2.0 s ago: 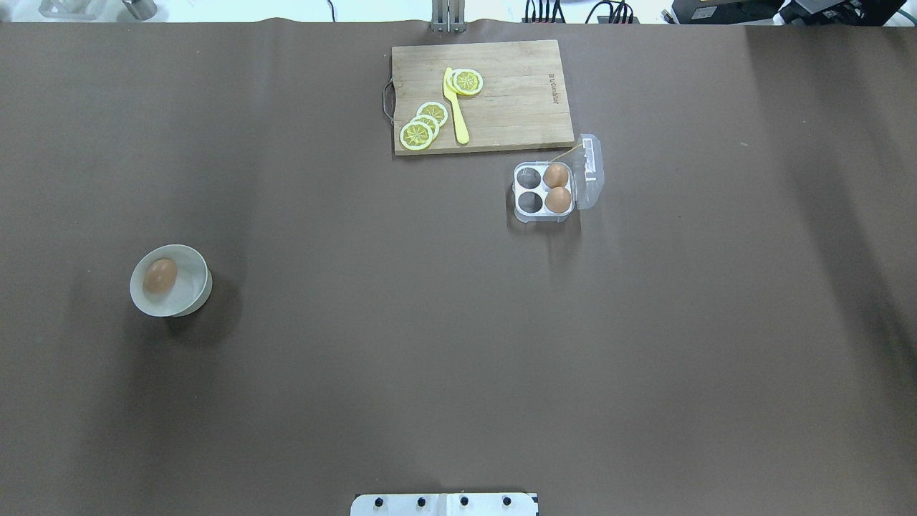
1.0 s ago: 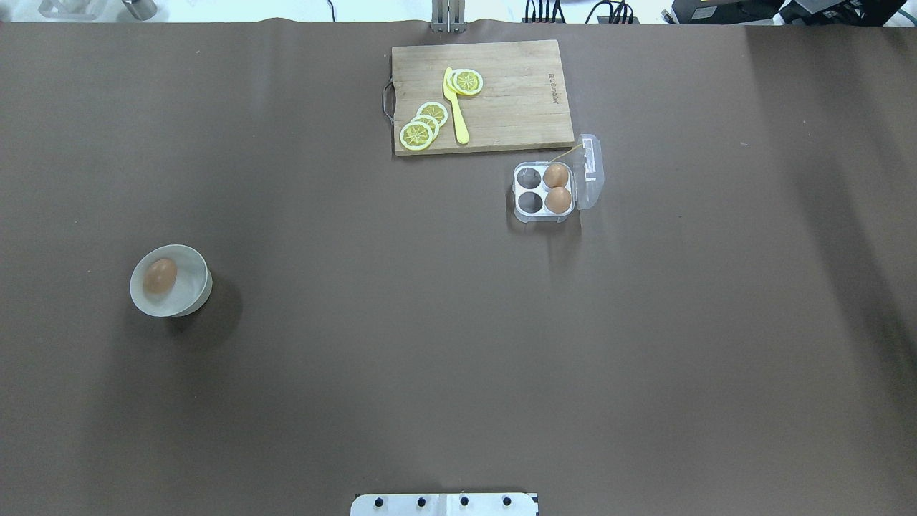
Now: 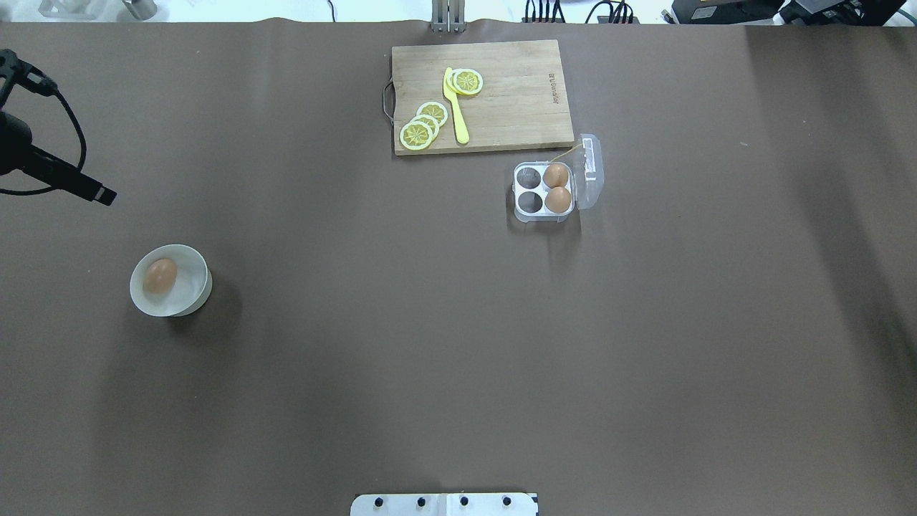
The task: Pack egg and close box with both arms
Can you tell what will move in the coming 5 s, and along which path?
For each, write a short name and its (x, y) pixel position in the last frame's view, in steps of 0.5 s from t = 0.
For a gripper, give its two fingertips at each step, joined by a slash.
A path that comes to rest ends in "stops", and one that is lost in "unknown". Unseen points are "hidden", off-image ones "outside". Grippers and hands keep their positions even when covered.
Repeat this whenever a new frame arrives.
robot's left gripper: (78, 181)/(117, 202) (116, 212)/(152, 232) (138, 234)/(173, 253) (145, 246)/(180, 265) (150, 257)/(186, 276) (151, 262)/(186, 281) (153, 265)/(187, 284) (153, 267)/(188, 286) (157, 269)/(190, 286) (164, 272)/(190, 286) (169, 277)/(191, 289)

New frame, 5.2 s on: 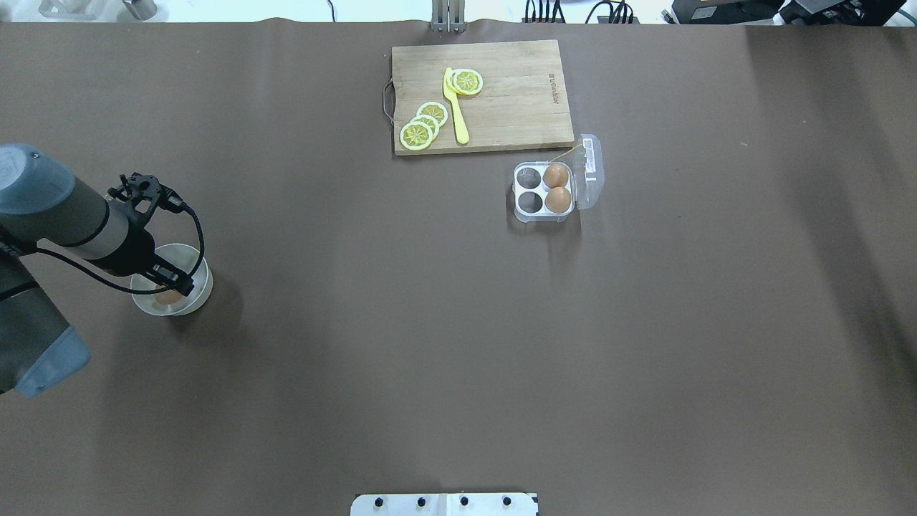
brown egg: (169, 291) (170, 291) (175, 285) (217, 253) (283, 212) (350, 184) (412, 174) (463, 163) (499, 159) (515, 180) (525, 197)
robot's left gripper: (170, 279)/(192, 291) (172, 280)/(192, 291) (175, 275)/(196, 287) (219, 235)/(242, 246) (277, 201)/(302, 212) (346, 171)/(370, 183) (412, 160)/(435, 173) (465, 151)/(487, 165) (497, 142)/(519, 157) (510, 172)/(531, 189) (515, 187)/(534, 205)

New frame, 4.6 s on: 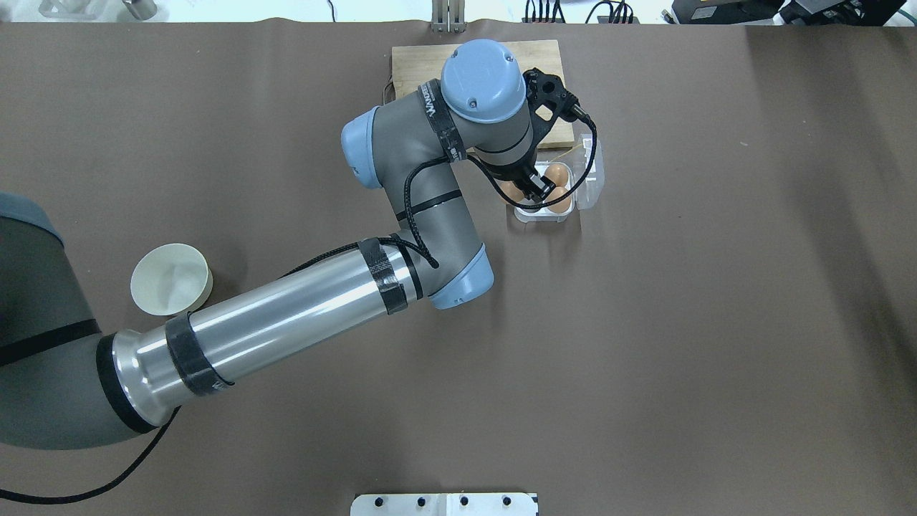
brown egg: (519, 188) (527, 201) stops
robot's left gripper: (512, 179)/(532, 196) (519, 189)/(538, 207) (539, 187)/(558, 206) (536, 173)/(554, 193) (531, 169)/(549, 188) (533, 167)/(551, 187) (530, 156)/(561, 188) (509, 136)/(547, 174) (414, 114)/(456, 149) (266, 102)/(313, 130) (117, 113)/(167, 133)

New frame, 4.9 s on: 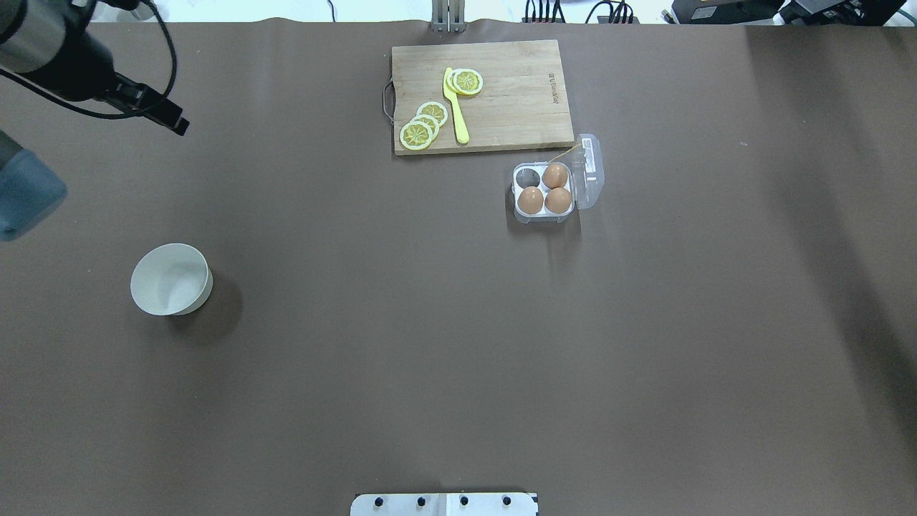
robot's left gripper: (138, 110)/(188, 130) (24, 144)/(73, 161) outside outside outside outside outside outside outside outside outside
robot's right gripper: outside outside outside (889, 178)/outside (772, 172)/(821, 167) (705, 165)/(752, 157) (681, 169)/(724, 161) (661, 170)/(672, 169) (651, 168)/(651, 168) (628, 165)/(628, 165) (599, 160)/(599, 160)

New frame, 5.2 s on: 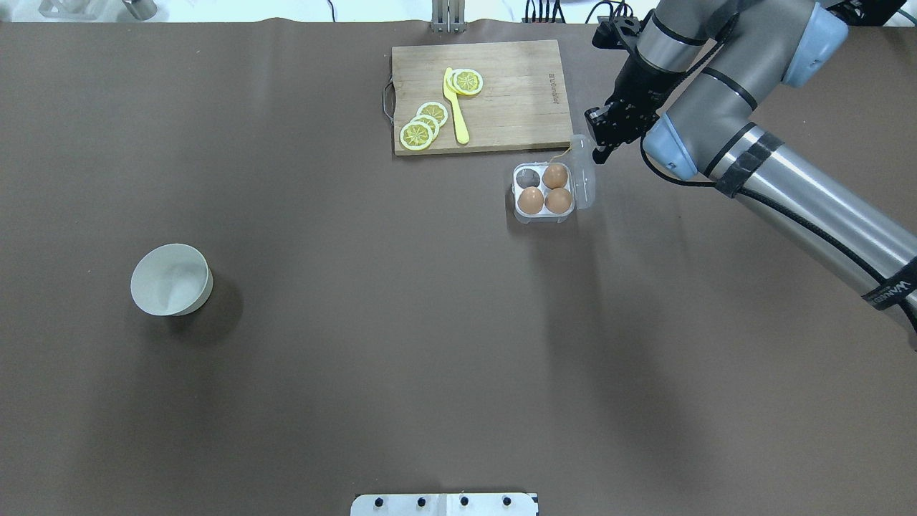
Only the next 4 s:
robot's right gripper: (586, 156)/(586, 156) (557, 138)/(557, 138) (623, 104)/(636, 104) (768, 96)/(815, 95) (908, 123)/outside outside outside outside outside

